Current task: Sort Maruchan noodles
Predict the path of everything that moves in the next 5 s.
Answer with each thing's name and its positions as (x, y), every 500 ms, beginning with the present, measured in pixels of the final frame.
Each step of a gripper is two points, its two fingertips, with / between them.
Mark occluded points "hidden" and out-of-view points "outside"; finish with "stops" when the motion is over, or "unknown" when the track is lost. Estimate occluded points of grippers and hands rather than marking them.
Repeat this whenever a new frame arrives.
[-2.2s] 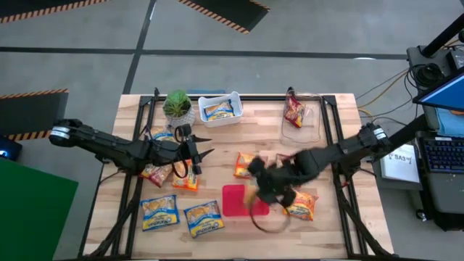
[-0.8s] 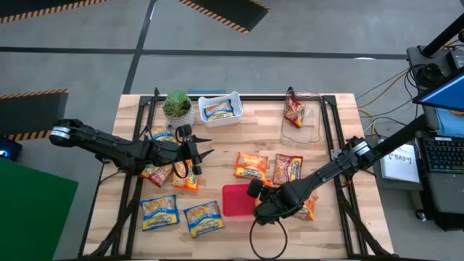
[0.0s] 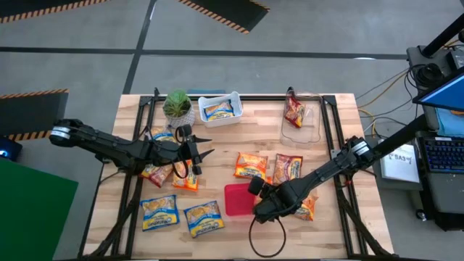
orange noodle packet: (265, 193) (265, 194) (264, 195) (262, 199) (259, 201) stops
robot's left gripper: (212, 140)/(214, 148) (212, 140)/(214, 148) (212, 141)/(214, 148) (212, 141)/(214, 148) (212, 141)/(214, 149) (220, 157)/(220, 162) (237, 186)/(237, 186) (242, 200)/(242, 200) (243, 206)/(243, 206) stops
robot's right gripper: (268, 194)/(266, 193) (268, 194)/(266, 193) (268, 195)/(265, 193) (269, 193)/(265, 189) (267, 196)/(265, 193) (270, 195)/(270, 195) (282, 204)/(282, 204) (278, 211)/(278, 211) (273, 212)/(273, 212) (268, 212)/(268, 212) (264, 212)/(264, 212)

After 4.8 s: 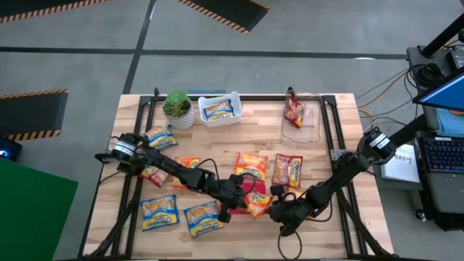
robot's left gripper: (246, 208)/(246, 208) (246, 208)/(246, 208) (243, 205)/(243, 205) (231, 190)/(231, 190) (218, 167)/(218, 167) (210, 138)/(210, 138) stops
robot's right gripper: (266, 213)/(266, 213) (263, 210)/(263, 210) (272, 205)/(272, 205) (274, 183)/(274, 183) (264, 158)/(264, 158) (258, 139)/(258, 139) (262, 142)/(264, 136) (259, 154)/(262, 143) (277, 169)/(284, 162) (292, 175)/(302, 172) (290, 171)/(299, 169)

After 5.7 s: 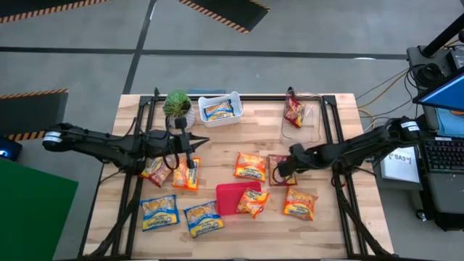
dark red noodle packet: (283, 170) (280, 166) (277, 162) (280, 149) (292, 125) (304, 115) (310, 111) (309, 115) (310, 115) stops
robot's right gripper: (282, 169)/(290, 167) (283, 169)/(285, 168) (281, 165)/(281, 165) (270, 151)/(270, 151) (298, 118)/(298, 118) (310, 105)/(310, 105) (315, 104)/(315, 104) (310, 108)/(313, 107) (312, 107)/(317, 105) (310, 112)/(312, 111) (310, 113)/(312, 112)

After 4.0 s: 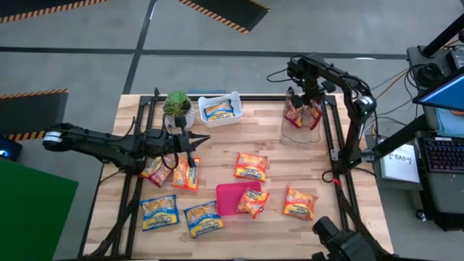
robot's left gripper: (210, 136)/(210, 136) (210, 136)/(210, 136) (210, 136)/(210, 136) (210, 136)/(210, 136) (211, 137)/(211, 137) (218, 140)/(218, 140) (193, 101)/(193, 101) (179, 94)/(179, 94) (178, 91)/(178, 91) (212, 138)/(212, 138) (188, 166)/(188, 167)
robot's right gripper: (312, 107)/(317, 105) (310, 112)/(312, 111) (310, 113)/(312, 112) (308, 99)/(312, 97) (277, 118)/(278, 114) (285, 143)/(285, 139) (284, 139)/(284, 136) (284, 141)/(284, 139) (284, 141)/(284, 139) (286, 138)/(286, 136) (287, 136)/(287, 134)

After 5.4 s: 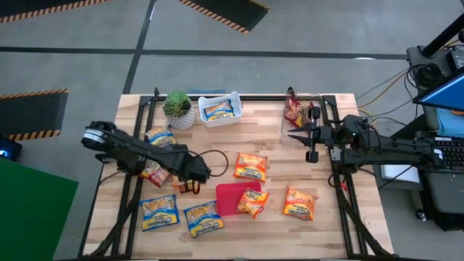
orange noodle packet: (186, 173) (186, 173) (190, 170) (198, 165) (204, 162) (204, 162) (202, 161) (205, 160) (214, 175) (224, 189) (233, 204)
robot's left gripper: (186, 167)/(187, 172) (199, 154)/(199, 156) (190, 175)/(190, 175) (206, 163)/(206, 163) (194, 158)/(194, 158) (192, 159)/(194, 169) (190, 164)/(190, 171) (196, 164)/(196, 164) (218, 154)/(218, 154) (232, 176)/(232, 176) (232, 202)/(232, 203)

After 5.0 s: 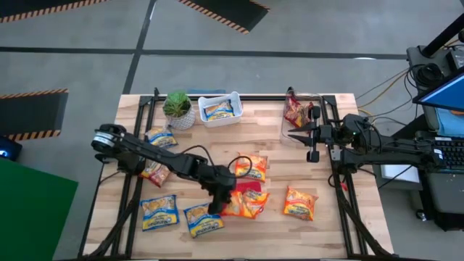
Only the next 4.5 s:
robot's left gripper: (232, 202)/(232, 203) (226, 196)/(226, 201) (215, 185)/(214, 191) (222, 196)/(222, 196) (221, 194)/(221, 194) (223, 203)/(223, 203) (225, 185)/(225, 185) (220, 176)/(220, 176) (216, 159)/(216, 159) (209, 147)/(209, 147)
robot's right gripper: (288, 134)/(288, 132) (288, 134)/(288, 131) (289, 132)/(289, 130) (287, 133)/(287, 130) (287, 132)/(287, 130) (287, 132)/(287, 129) (287, 130)/(287, 128) (278, 138)/(278, 136) (270, 147)/(270, 146) (270, 150)/(271, 148)

